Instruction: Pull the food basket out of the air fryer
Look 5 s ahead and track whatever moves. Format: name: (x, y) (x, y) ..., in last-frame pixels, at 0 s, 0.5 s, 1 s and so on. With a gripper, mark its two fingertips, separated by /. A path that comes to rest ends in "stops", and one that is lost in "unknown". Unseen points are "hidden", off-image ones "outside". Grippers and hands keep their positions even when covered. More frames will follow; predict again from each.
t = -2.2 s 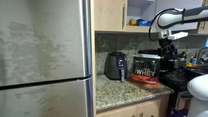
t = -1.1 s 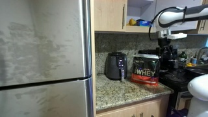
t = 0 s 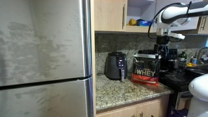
gripper: (164, 59)/(157, 59) (151, 53)/(145, 53) (151, 54)/(145, 54) (147, 50)/(141, 50) (157, 38)/(153, 37) (156, 48)/(153, 48) (151, 57)/(147, 57) (151, 57)/(147, 56) (140, 57)/(135, 58) (140, 57)/(135, 58) (130, 64)/(125, 66)

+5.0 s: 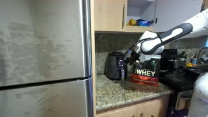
gripper: (130, 64)/(125, 66) (127, 64)/(122, 65) (127, 65)/(120, 66) (129, 65)/(122, 65) (136, 61)/(129, 61) (134, 64)/(127, 64) (133, 65)/(126, 64) (133, 65)/(125, 64) (134, 67)/(126, 66) (134, 67)/(126, 66) (133, 66)/(125, 65)

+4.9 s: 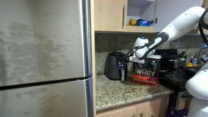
gripper: (133, 66)/(125, 65) (133, 67)/(125, 65) (132, 67)/(125, 65) (133, 66)/(125, 64) (131, 69)/(124, 66) (130, 70)/(123, 67) (128, 71)/(122, 68) (132, 67)/(125, 63) (132, 67)/(125, 63) (130, 69)/(123, 65) (129, 70)/(123, 66)

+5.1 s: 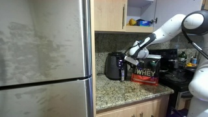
gripper: (129, 70)/(123, 66) (129, 70)/(123, 66) (131, 70)/(124, 66) (141, 65)/(132, 62) (148, 64)/(139, 60) (148, 64)/(139, 60) (142, 65)/(133, 61) (141, 67)/(133, 63) (146, 69)/(136, 66) (144, 66)/(135, 63) (140, 63)/(132, 59)

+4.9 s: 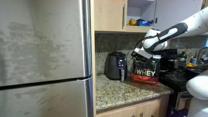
gripper: (140, 63)/(132, 59) (140, 64)/(132, 60) (143, 66)/(134, 63) (140, 61)/(132, 58) (139, 59)/(131, 56) (137, 60)/(129, 57) (135, 59)/(127, 57) (134, 58)/(126, 55) (135, 60)/(127, 57) (135, 60)/(127, 57) (136, 62)/(128, 60)

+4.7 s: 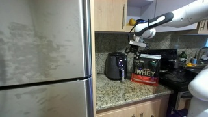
gripper: (135, 60)/(127, 57) (137, 67)/(129, 65) (136, 69)/(128, 66) (134, 68)/(127, 65) stops

